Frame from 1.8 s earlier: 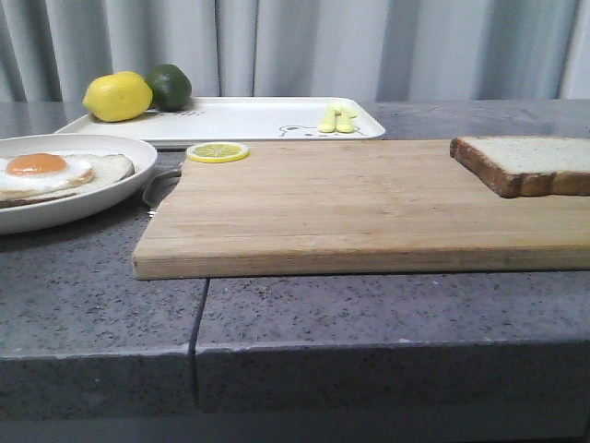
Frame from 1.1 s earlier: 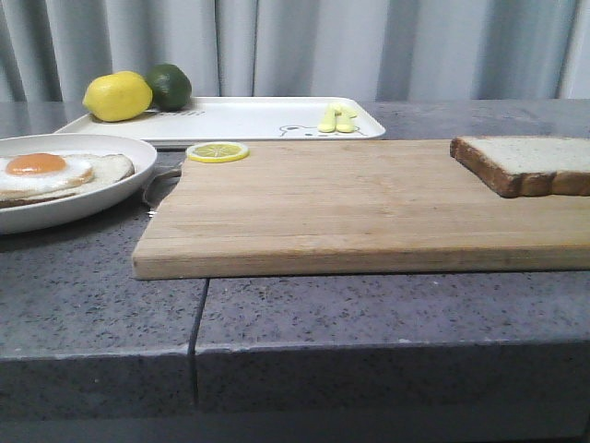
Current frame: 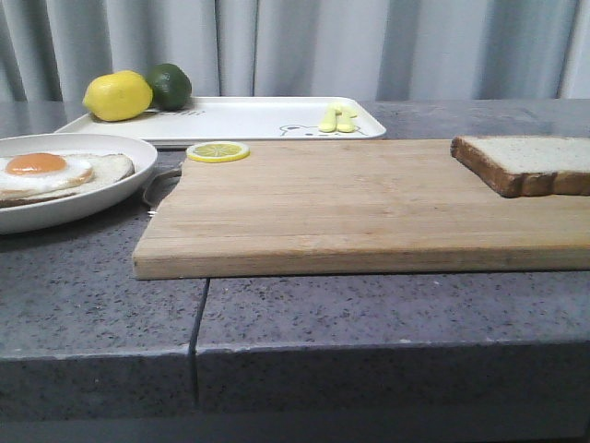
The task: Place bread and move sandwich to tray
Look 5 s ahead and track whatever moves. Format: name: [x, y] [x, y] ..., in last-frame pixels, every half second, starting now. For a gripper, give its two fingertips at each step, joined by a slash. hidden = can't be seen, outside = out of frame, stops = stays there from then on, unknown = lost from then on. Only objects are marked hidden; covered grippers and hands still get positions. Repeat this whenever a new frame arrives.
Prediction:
bread slice with brown crust: [538, 165] [538, 165] [538, 165] [538, 165] [536, 165] [529, 163] [537, 138] [424, 0] [256, 0] [80, 54] [23, 102]
robot's right gripper: outside outside outside outside outside outside outside outside outside outside/[169, 11] [92, 58]/[103, 72]

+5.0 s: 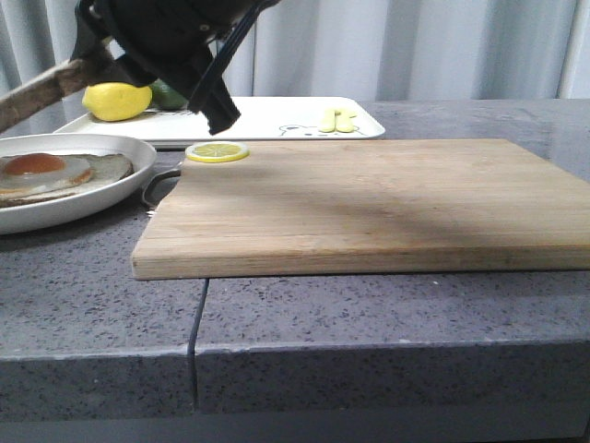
bread slice with brown crust: [23, 102] [32, 122] [40, 138] [45, 141] stops
robot's right gripper: [92, 58]/[103, 72] [100, 85]/[112, 97] [99, 99]/[133, 132] [102, 94]/[151, 139] outside outside outside stops

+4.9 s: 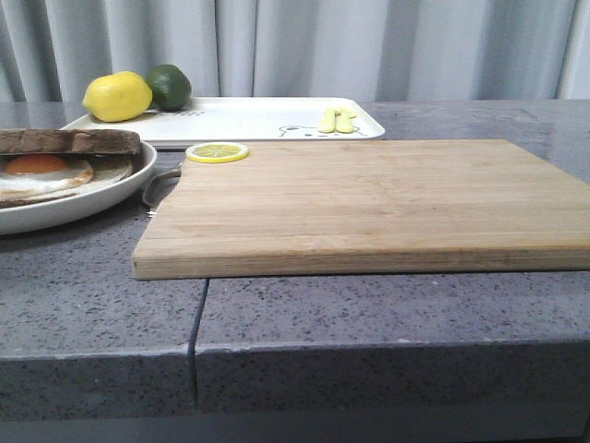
bread slice with brown crust: [44, 141] [44, 141] [44, 141] [44, 141] [44, 141] [44, 141] [44, 141] [44, 141] [46, 141] [55, 134] [67, 116]
round white plate: [35, 183] [35, 183] [35, 183] [35, 183] [35, 183] [35, 183] [35, 183] [35, 183] [36, 182] [45, 176] [58, 161]
fried egg: [35, 173] [35, 173] [35, 173] [35, 173] [35, 173] [35, 173] [35, 173] [35, 173] [36, 172] [47, 165] [59, 148]
sandwich base bread slice: [41, 182] [41, 182] [41, 182] [41, 182] [41, 182] [41, 182] [41, 182] [41, 182] [43, 181] [52, 174] [65, 159]

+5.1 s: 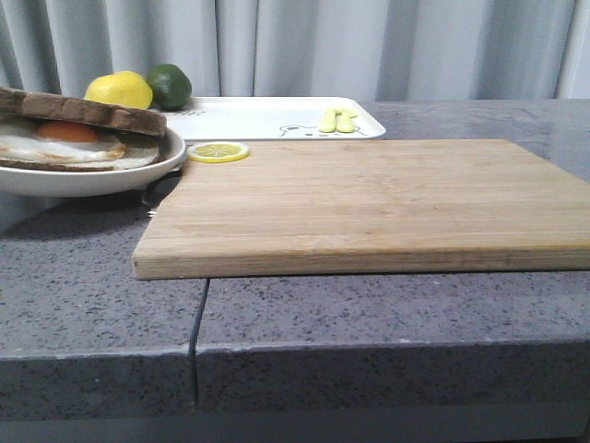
bread slice with brown crust: [70, 110] [97, 39] [135, 6] [195, 18] [224, 42] [229, 79] [226, 89] [229, 89] [233, 92] stops
round white plate: [61, 157] [92, 85] [124, 39] [188, 51] [218, 72] [221, 107] [222, 113] [224, 114] stops
fried egg: [61, 142] [89, 72] [130, 27] [191, 41] [218, 63] [222, 99] [223, 107] [225, 108] [227, 110] stops
sandwich base bread slice: [67, 155] [97, 83] [133, 36] [194, 49] [222, 69] [227, 105] [226, 113] [228, 113] [231, 116] stops
robot's left gripper: outside [5, 30]/[8, 27] outside [145, 14]/[147, 12] [182, 40]/[183, 38] [189, 74]/[191, 72] [193, 91]/[194, 89] [196, 88]/[198, 86] [193, 85]/[206, 64] [145, 26]/[164, 6] outside

